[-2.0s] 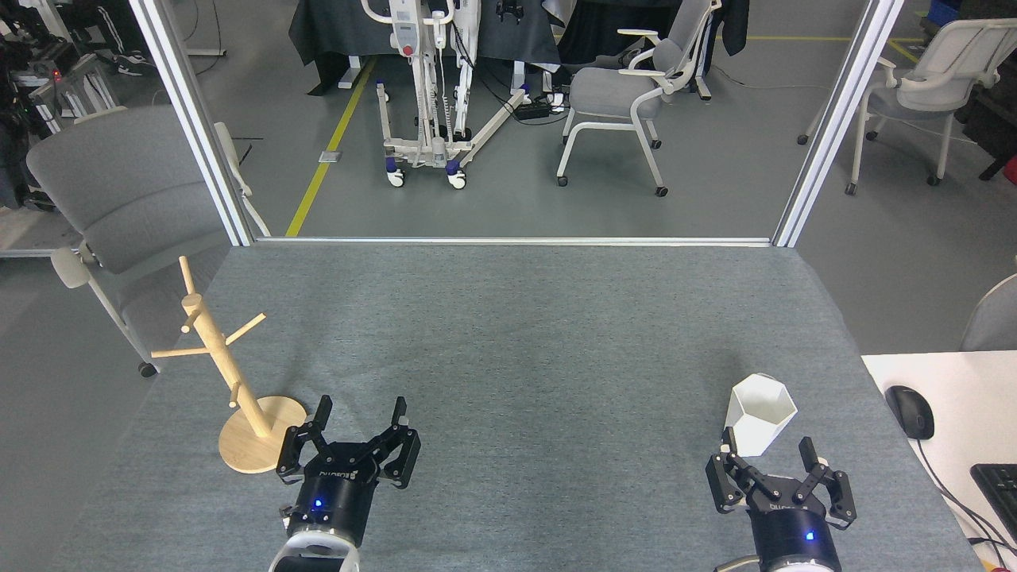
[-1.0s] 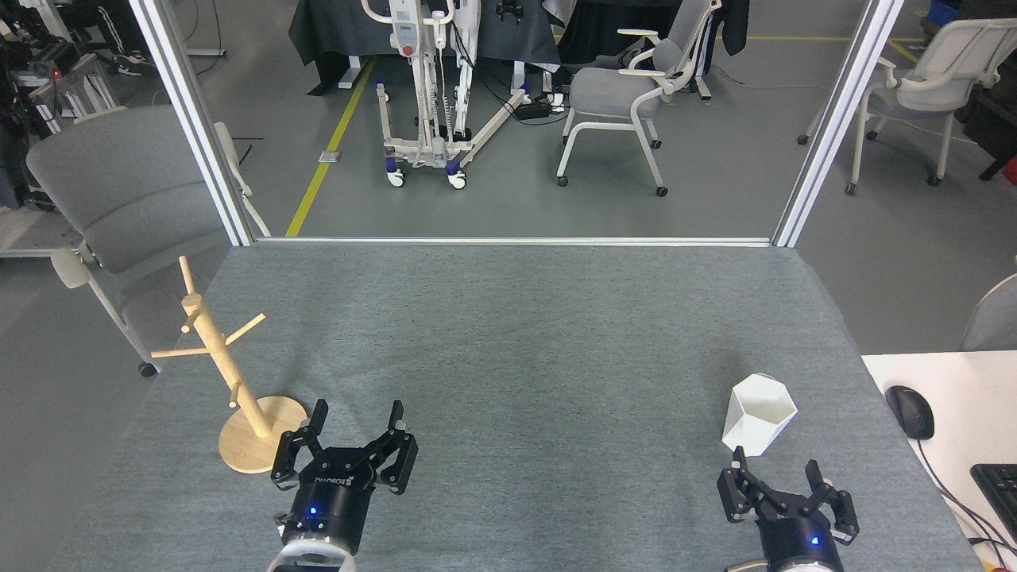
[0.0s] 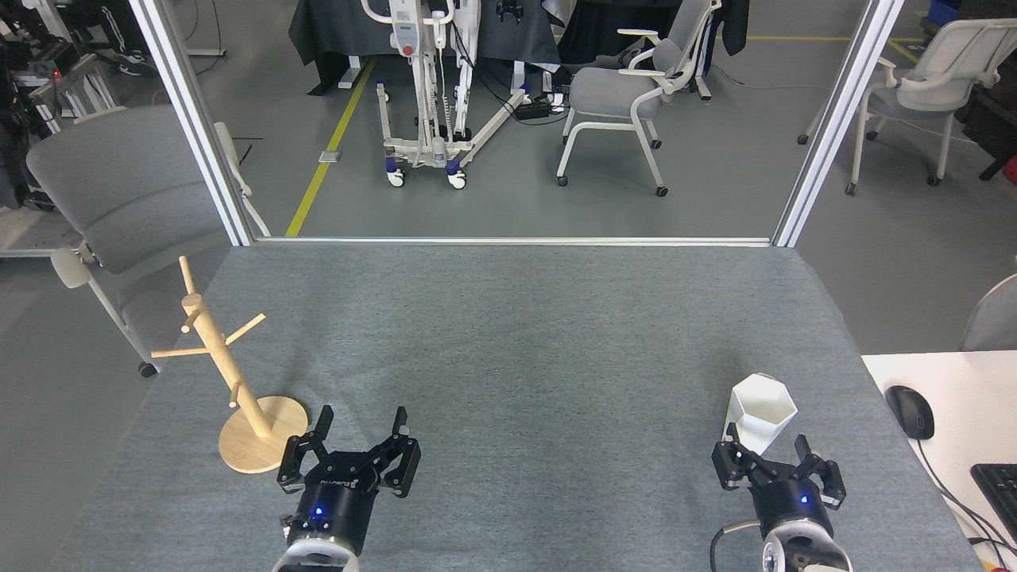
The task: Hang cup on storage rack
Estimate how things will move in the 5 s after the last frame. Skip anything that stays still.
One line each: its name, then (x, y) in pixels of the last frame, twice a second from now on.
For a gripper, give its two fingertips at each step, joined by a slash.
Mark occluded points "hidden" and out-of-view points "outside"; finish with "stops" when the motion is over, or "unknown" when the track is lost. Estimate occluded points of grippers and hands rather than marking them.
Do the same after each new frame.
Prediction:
white hexagonal cup: (758, 415) (759, 409) (761, 407) (764, 405) (752, 404) (755, 405) (739, 404) (733, 400) (736, 400) (738, 398) (756, 374)
robot's left gripper: (322, 404)/(390, 402) (324, 397)/(391, 396) (328, 392)/(395, 392) (333, 389)/(399, 389) stops
robot's right gripper: (796, 438)/(732, 430) (789, 415)/(727, 408) (798, 411)/(735, 405) (805, 415)/(742, 409) (782, 404)/(720, 401) (786, 407)/(723, 403) (770, 415)/(707, 410) (761, 397)/(700, 390) (765, 396)/(706, 389) (751, 391)/(725, 388) (755, 366)/(751, 365)

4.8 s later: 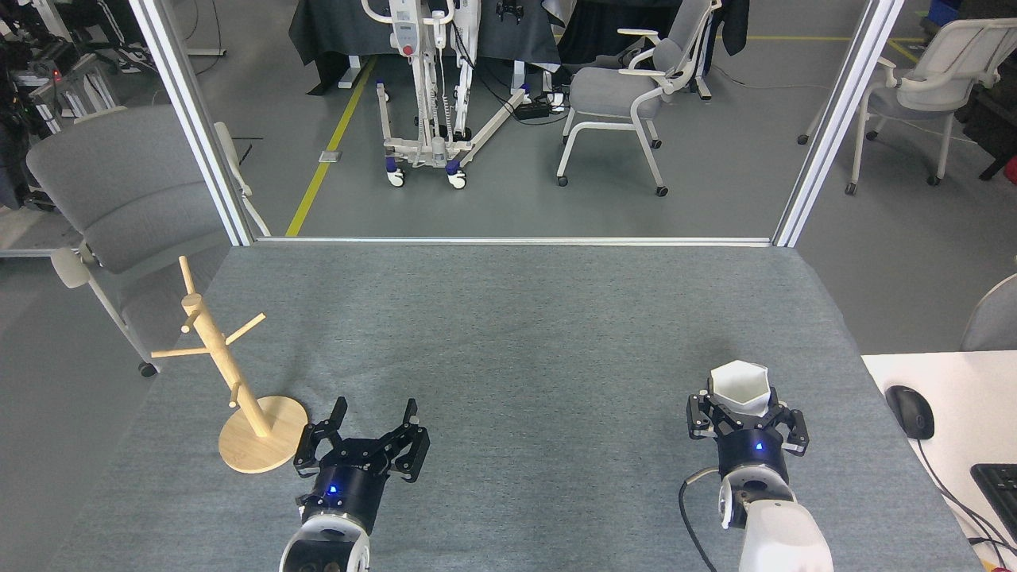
white hexagonal cup: (739, 396) (774, 336) (713, 331) (675, 357) (650, 374) (631, 373) (603, 380) (566, 396) (561, 405) (561, 405) (539, 410)
robot's left gripper: (336, 395)/(401, 394) (336, 379)/(402, 380) (461, 389)/(524, 418) (508, 379)/(565, 412) (543, 397)/(595, 437) (549, 390)/(600, 425) (560, 389)/(610, 425) (556, 387)/(606, 420) (577, 409)/(577, 409) (577, 404)/(577, 404) (575, 412)/(575, 412)
robot's right gripper: (742, 386)/(734, 385) (780, 330)/(777, 329) (708, 323)/(708, 323) (655, 362)/(655, 362) (653, 360)/(653, 360) (630, 360)/(630, 360) (602, 369)/(602, 369) (557, 390)/(557, 390) (554, 407)/(552, 407) (587, 402)/(515, 391) (623, 358)/(550, 339)

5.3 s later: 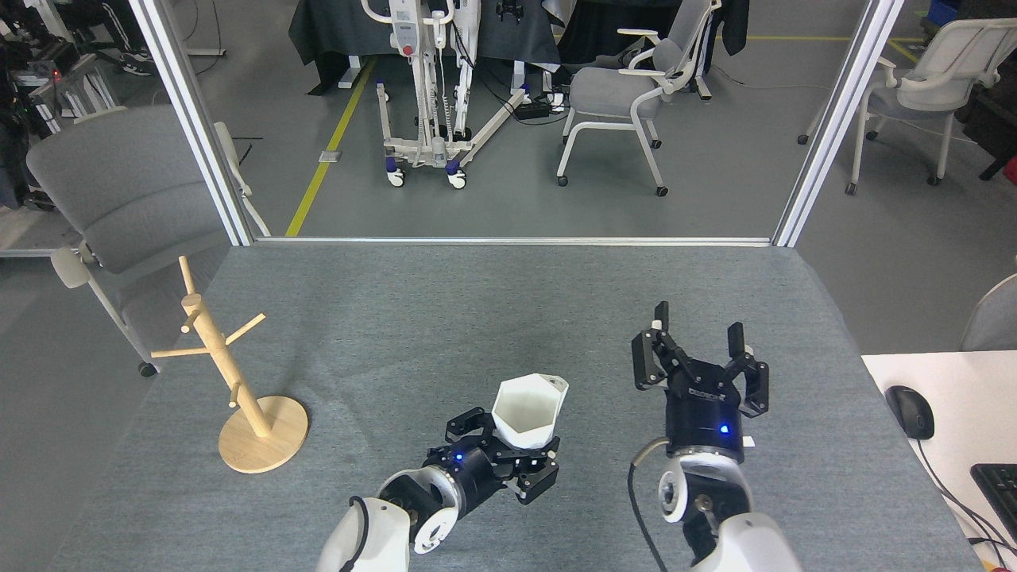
white hexagonal cup: (526, 413) (403, 445) (239, 484) (120, 446) (90, 399) (110, 385) (129, 381) (159, 384) (180, 391) (190, 393) (192, 392)
robot's left gripper: (542, 416)/(542, 416) (420, 441)/(420, 441) (256, 479)/(256, 479) (127, 440)/(127, 440) (87, 394)/(87, 394) (100, 380)/(100, 380) (118, 378)/(118, 378) (143, 383)/(146, 383) (128, 392)/(201, 404) (157, 420)/(228, 431) (278, 443)/(340, 457)
robot's right gripper: (732, 325)/(664, 309) (816, 436)/(746, 431) (820, 444)/(750, 442) (822, 440)/(752, 438) (826, 429)/(755, 428) (827, 415)/(756, 414) stops

